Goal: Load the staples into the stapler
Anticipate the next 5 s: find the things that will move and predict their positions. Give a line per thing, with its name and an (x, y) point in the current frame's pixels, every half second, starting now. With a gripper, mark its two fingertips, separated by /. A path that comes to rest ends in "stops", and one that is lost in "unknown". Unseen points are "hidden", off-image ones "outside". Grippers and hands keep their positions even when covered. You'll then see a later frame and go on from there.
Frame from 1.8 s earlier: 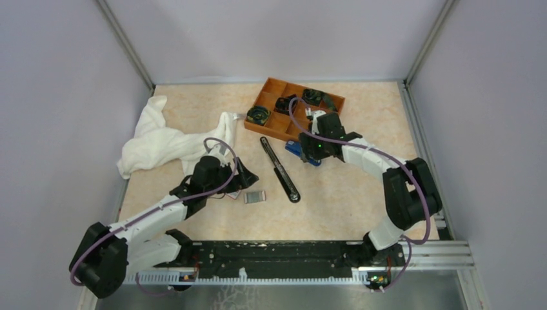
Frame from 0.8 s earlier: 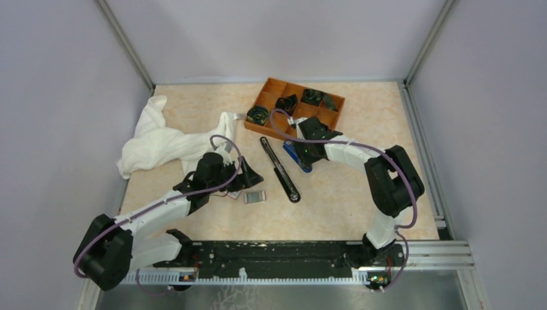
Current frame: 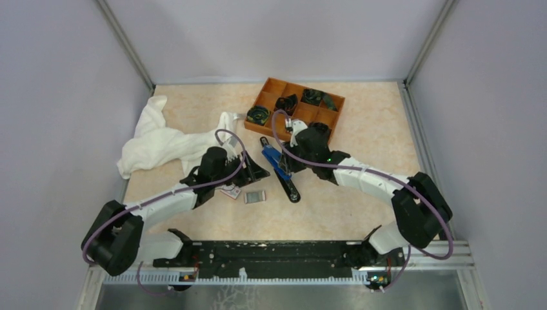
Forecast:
blue stapler: (276, 162) (266, 161) (261, 160) (261, 159) (261, 157) (275, 163) (283, 168) (280, 166) (275, 162) (271, 158) (272, 159)
robot's left gripper: (260, 177)/(269, 173) (263, 174)/(268, 170) (265, 171)/(267, 169) (264, 170)/(264, 170) (262, 173)/(262, 173) (271, 187)/(271, 187) (279, 197)/(279, 197) (281, 197)/(281, 197) (276, 188)/(276, 188) (279, 185)/(279, 185) (281, 186)/(281, 186)
robot's right gripper: (279, 164)/(285, 162) (269, 165)/(275, 163) (264, 165)/(270, 163) (268, 164)/(274, 161) (275, 148)/(281, 146) (283, 128)/(288, 127) (276, 133)/(281, 133) (275, 123)/(290, 121) (277, 136)/(292, 132) (272, 156)/(284, 152) (273, 158)/(280, 156)

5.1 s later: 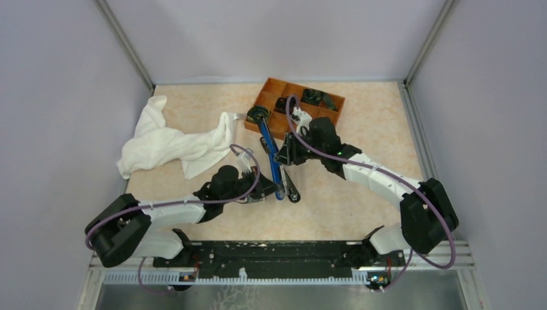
blue stapler: (273, 159) (273, 161) (287, 168) (297, 171) stops
robot's left gripper: (281, 186)/(281, 186) (282, 185)/(282, 185) (273, 180)/(279, 180) (245, 177)/(256, 173) (234, 175)/(246, 170) (227, 168)/(243, 164) (204, 159)/(225, 154) (196, 165)/(217, 157) (205, 180)/(224, 171) (221, 191)/(237, 183) (235, 208)/(245, 202)
robot's right gripper: (274, 159)/(279, 157) (274, 160)/(276, 159) (289, 171)/(292, 169) (303, 171)/(306, 169) (298, 169)/(301, 168) (289, 167)/(296, 162) (259, 177)/(267, 170) (247, 185)/(252, 181) (250, 194)/(254, 190) (255, 192)/(259, 188) (254, 200)/(258, 197)

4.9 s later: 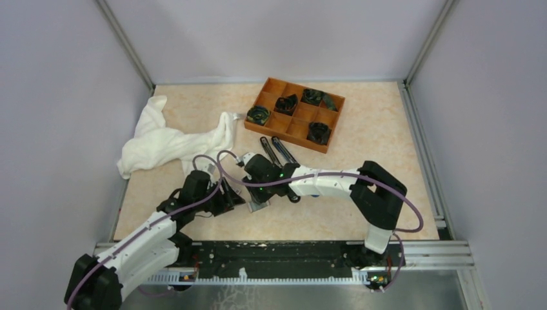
robot's left gripper: (233, 207)/(244, 201) (242, 209)/(248, 205) (245, 211)/(249, 207) (248, 210)/(252, 207) (250, 209)/(253, 207) (244, 207)/(250, 202) (240, 205)/(251, 198) (236, 203)/(251, 194) stops
robot's right gripper: (253, 200)/(257, 197) (256, 204)/(260, 201) (257, 203)/(261, 200) (258, 201)/(261, 199) (259, 200)/(261, 199) (259, 191)/(261, 189) (284, 181)/(287, 179) stops

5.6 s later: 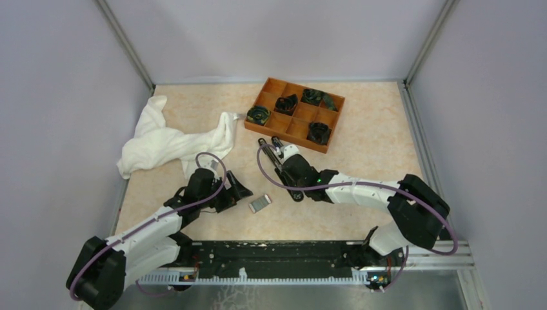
robot's right gripper: (291, 183)/(294, 181) (290, 184)/(295, 181) (291, 173)/(298, 170) (291, 179)/(298, 175) (293, 183)/(300, 179) (283, 186)/(290, 181) (263, 195)/(268, 191) (261, 200)/(265, 197) stops

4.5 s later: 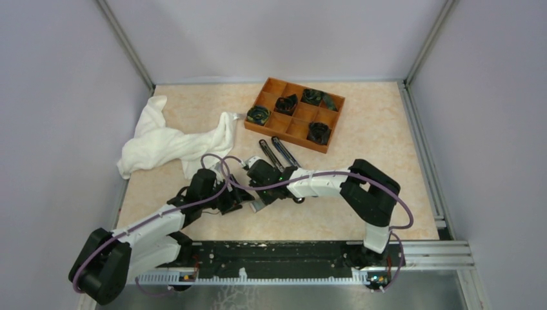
silver staple strip: hidden hidden (263, 190) (265, 171) (267, 158) (265, 158) (264, 161) (262, 161) (261, 162) (260, 161) (258, 158)
robot's left gripper: (242, 206)/(254, 198) (242, 206)/(254, 198) (240, 197)/(250, 190) (243, 178)/(252, 175) (253, 168)/(257, 170) (259, 165)/(259, 167) (262, 165)/(262, 168) (264, 165)/(263, 167) (264, 165)/(264, 166) (261, 164)/(261, 165) (256, 161)/(257, 162)
robot's right gripper: (263, 200)/(265, 198) (264, 199)/(264, 198) (261, 187)/(261, 187) (264, 168)/(264, 168) (270, 153)/(270, 153) (267, 153)/(267, 153) (263, 157)/(263, 156) (263, 159)/(263, 158) (262, 160)/(262, 160) (269, 163)/(270, 161) (269, 169)/(274, 157)

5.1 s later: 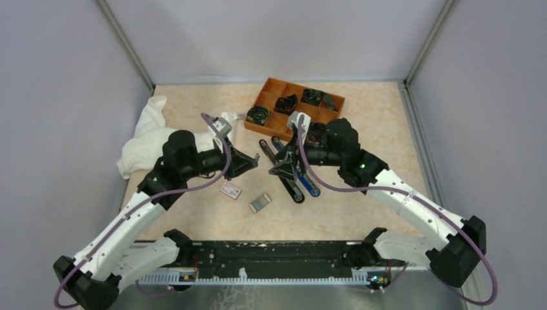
silver staple strip: (257, 158) (261, 170) (263, 177) (263, 178) (264, 179) (265, 180) hidden hidden hidden hidden hidden
robot's left gripper: (256, 162)/(257, 163) (260, 173)/(261, 175) (262, 177)/(262, 180) (263, 179)/(263, 181) (263, 180)/(264, 183) (256, 171)/(262, 184) (245, 170)/(261, 178) (242, 176)/(259, 177) stops
robot's right gripper: (269, 170)/(274, 157) (265, 177)/(268, 160) (263, 180)/(264, 169) (262, 179)/(262, 172) (262, 178)/(262, 176) (272, 175)/(273, 173) (285, 173)/(286, 171) (291, 174)/(292, 173) (290, 178)/(292, 177) stops

